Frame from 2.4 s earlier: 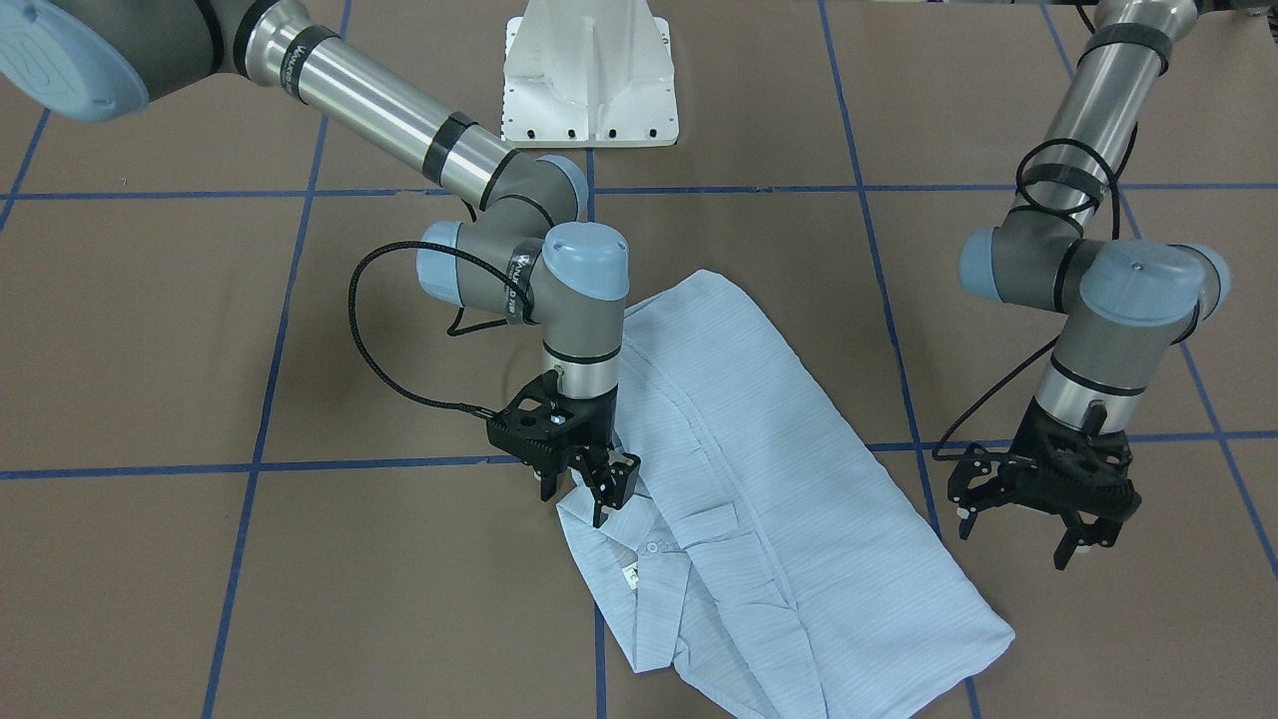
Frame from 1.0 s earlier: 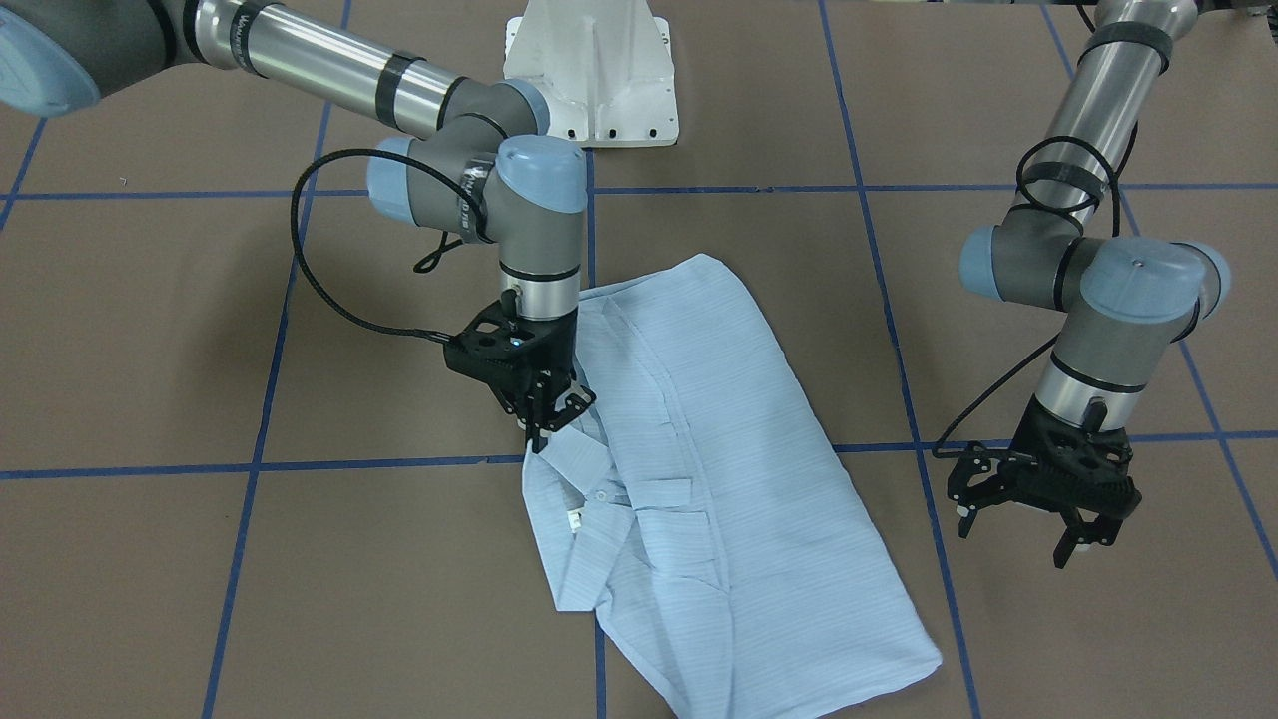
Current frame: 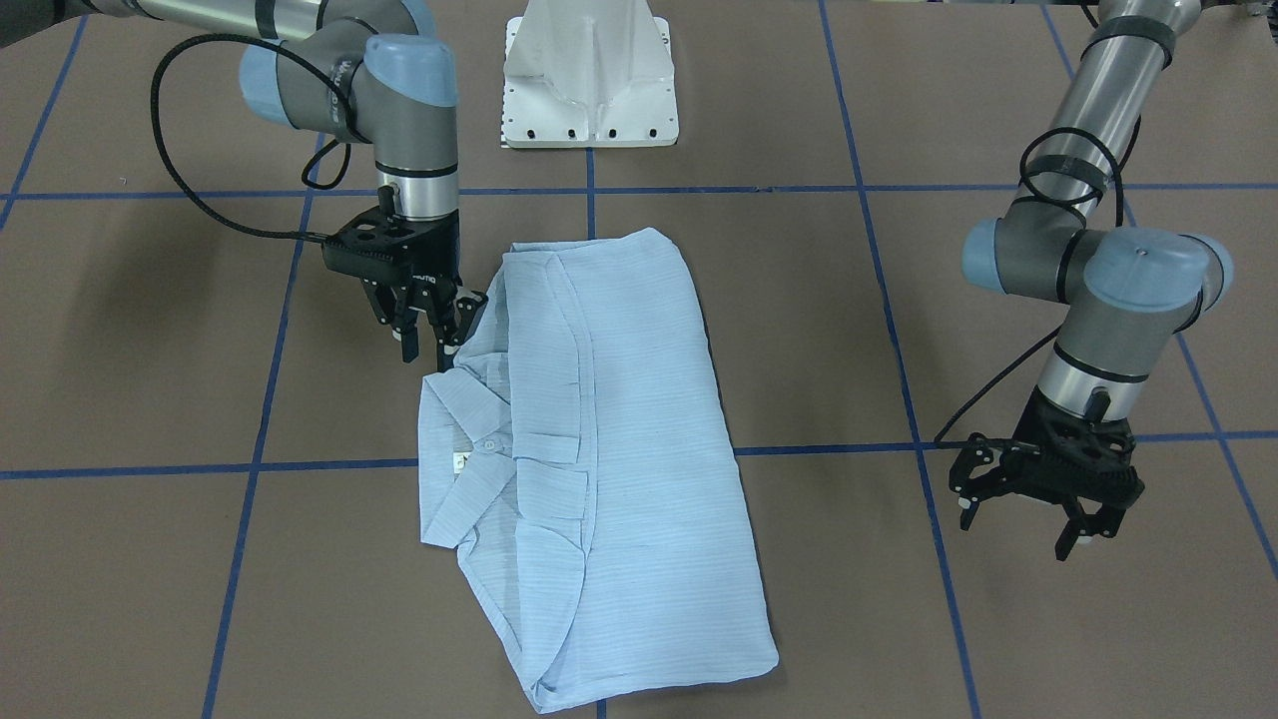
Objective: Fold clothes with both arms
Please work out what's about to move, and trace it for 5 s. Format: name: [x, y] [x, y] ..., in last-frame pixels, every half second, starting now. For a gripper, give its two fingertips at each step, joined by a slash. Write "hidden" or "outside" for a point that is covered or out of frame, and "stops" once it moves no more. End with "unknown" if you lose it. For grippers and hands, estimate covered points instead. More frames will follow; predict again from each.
robot's left gripper: [1054, 554]/[966, 526] [1054, 554]/[966, 525] [1055, 550]/[967, 522] [1059, 540]/[972, 512] [1060, 539]/[972, 511] [1061, 537]/[974, 510] [1059, 536]/[972, 510] [1058, 535]/[971, 509] [1059, 535]/[972, 509] [1058, 535]/[971, 508] [1023, 510]/[940, 478]
robot's right gripper: [442, 371]/[417, 364] [489, 333]/[413, 317] [561, 359]/[487, 348] [609, 381]/[540, 370] [603, 384]/[537, 374] [596, 386]/[530, 375] [590, 386]/[525, 375] [567, 382]/[503, 370] [472, 375]/[402, 365] [335, 373]/[254, 364] [369, 349]/[284, 348]

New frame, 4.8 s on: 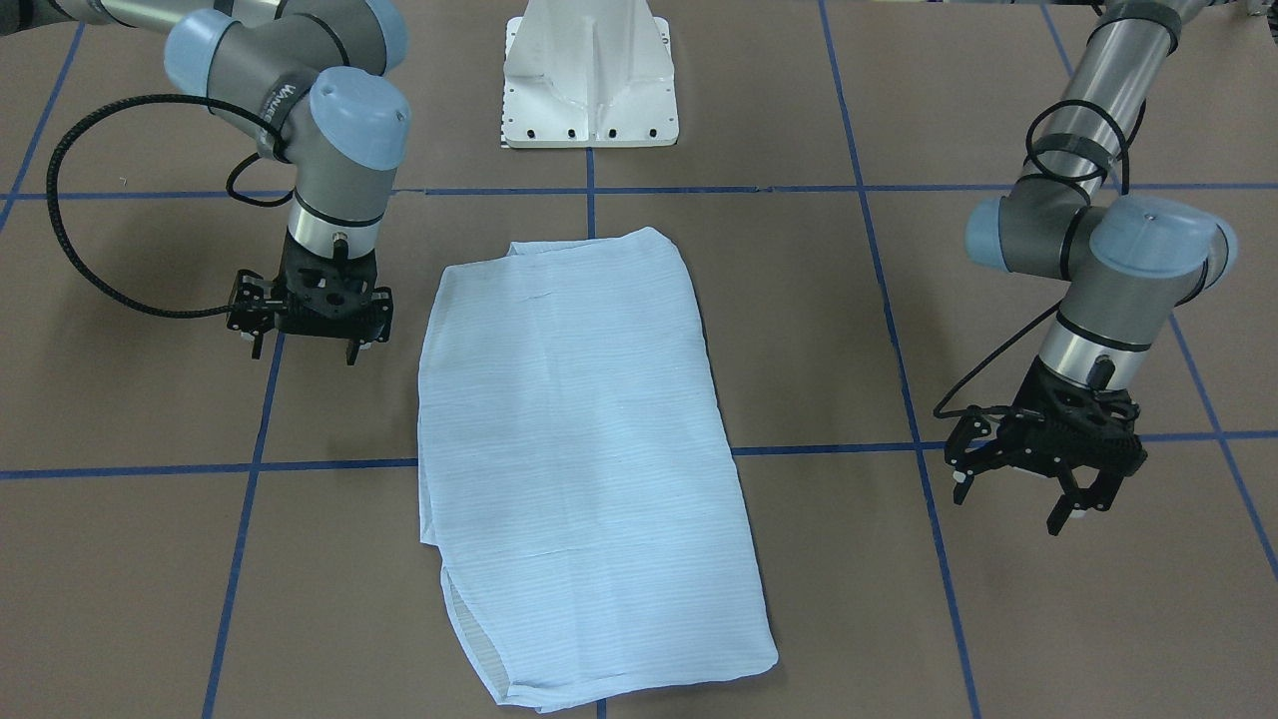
robot's left gripper: [1046, 528]/[959, 500] [950, 437]/[877, 400] [803, 322]/[741, 298] [705, 266]/[644, 255] [688, 256]/[643, 250] [664, 256]/[663, 256] stops
robot's right gripper: [347, 359]/[262, 354] [385, 322]/[302, 328] [378, 307]/[301, 312] [379, 308]/[302, 313] [383, 306]/[306, 312] [398, 302]/[324, 304] [481, 271]/[422, 257] [519, 262]/[480, 239] [528, 264]/[494, 238] [534, 266]/[502, 239] [539, 269]/[514, 247]

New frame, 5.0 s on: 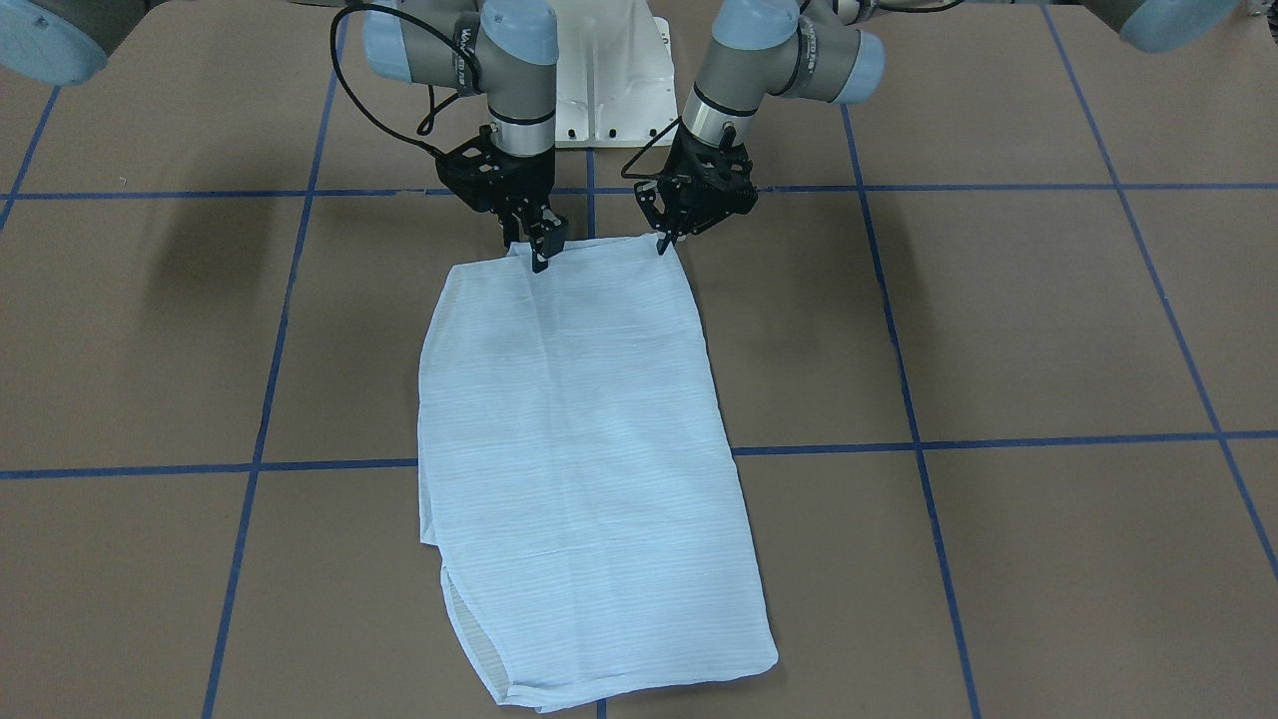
light blue shirt: [587, 467] [585, 457] [584, 446] [578, 393] [572, 347] [575, 371] [577, 394] [579, 411] [580, 415] stops
robot's left gripper: [663, 253]/[662, 253] [662, 253]/[661, 253] [658, 243]/[656, 243] [660, 185]/[659, 185] [676, 118]/[674, 118] [684, 162]/[682, 161] [707, 262]/[705, 262] [714, 384]/[712, 384] [714, 458]/[712, 458] [715, 486]/[713, 486] [718, 488]/[691, 484]
robot's right gripper: [539, 269]/[513, 246] [530, 266]/[525, 261] [524, 252]/[523, 251] [508, 168]/[508, 167] [511, 113]/[510, 113] [519, 170]/[518, 169] [514, 299]/[513, 298] [539, 374]/[538, 373] [543, 423]/[542, 423] [543, 457]/[543, 457] [560, 474]/[530, 461]

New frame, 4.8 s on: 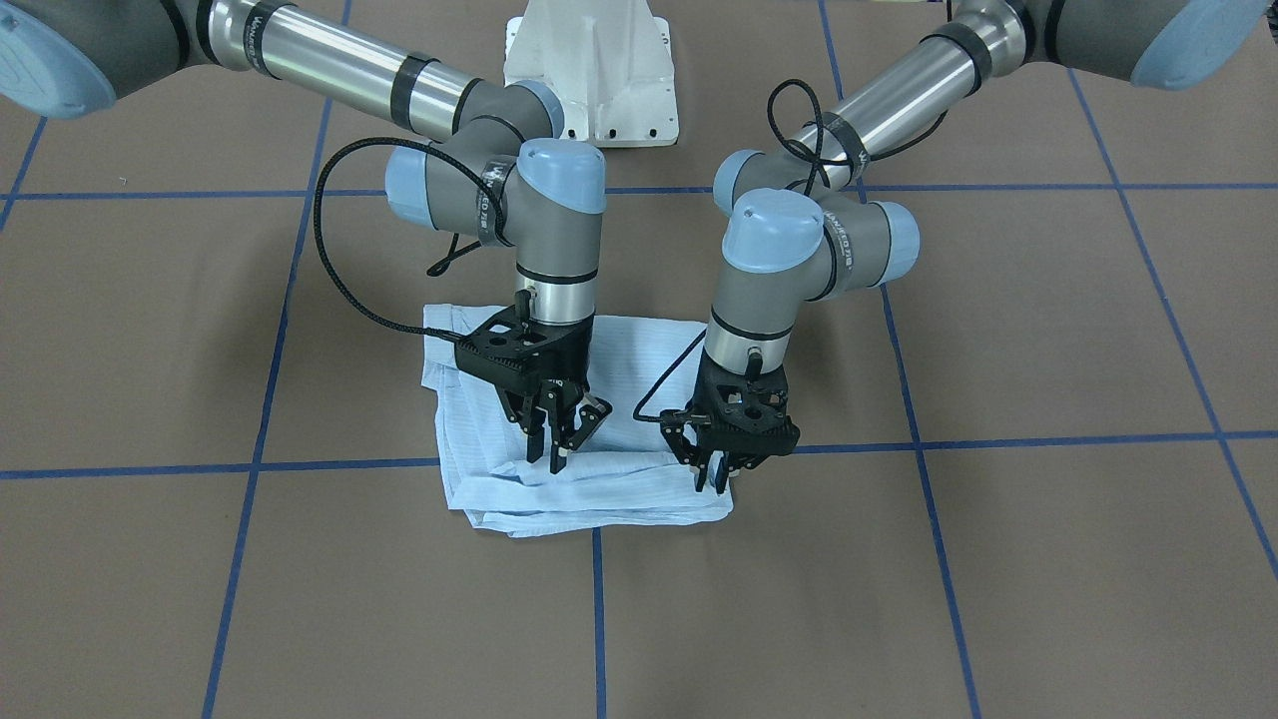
robot's left gripper: [711, 487]/[706, 487] [736, 482]/[667, 470] [749, 471]/[676, 456] [747, 468]/[676, 452] [750, 473]/[680, 454] [749, 491]/[676, 482] [784, 531]/[710, 541] [781, 536]/[704, 542] [781, 487]/[704, 477] stops
robot's right gripper: [555, 469]/[536, 460] [571, 480]/[508, 456] [537, 460]/[463, 440] [529, 455]/[455, 436] [528, 455]/[455, 436] [525, 455]/[453, 436] [519, 457]/[447, 438] [523, 445]/[453, 429] [510, 360]/[446, 348] [495, 333]/[435, 321] [503, 324]/[442, 314]

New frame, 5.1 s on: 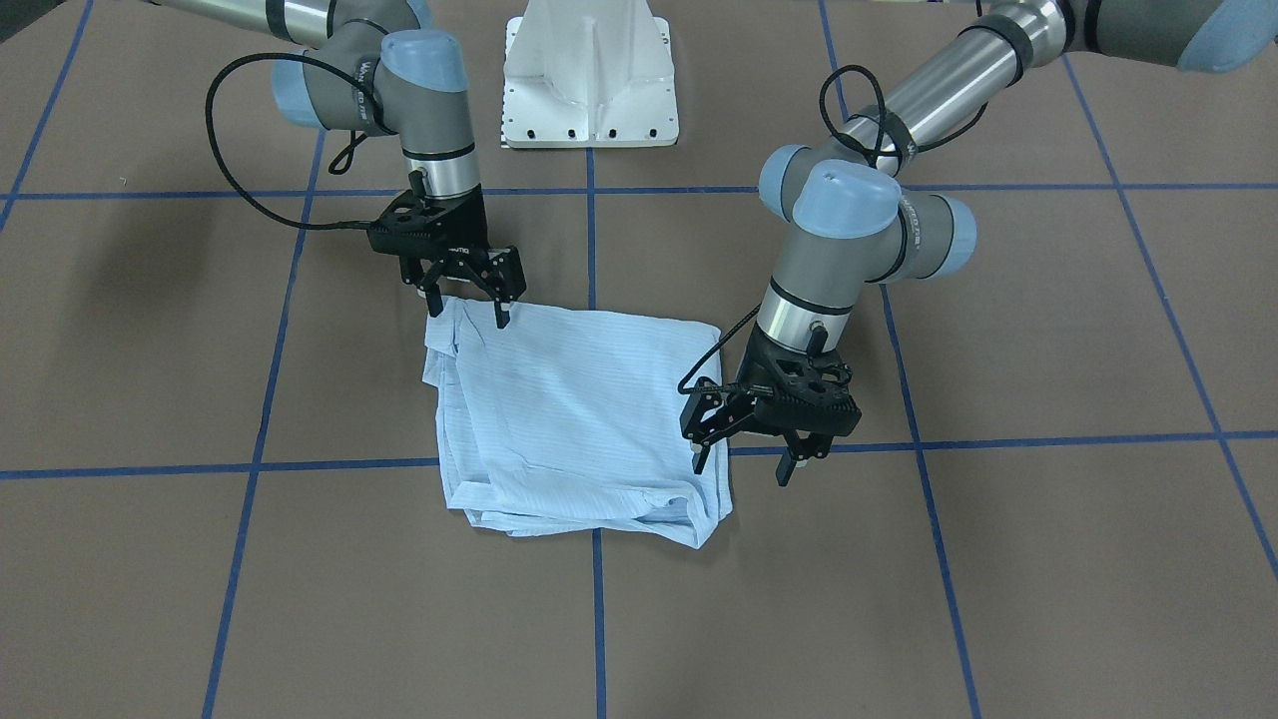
robot's left gripper: [777, 481]/[700, 469] [815, 430]/[736, 412] [979, 343]/[890, 319] [1176, 300]/[1083, 281] outside/[1241, 245] outside stops
robot's right gripper: [500, 327]/[439, 316] [416, 349]/[341, 339] [176, 369]/[74, 370] outside outside outside outside outside outside outside outside

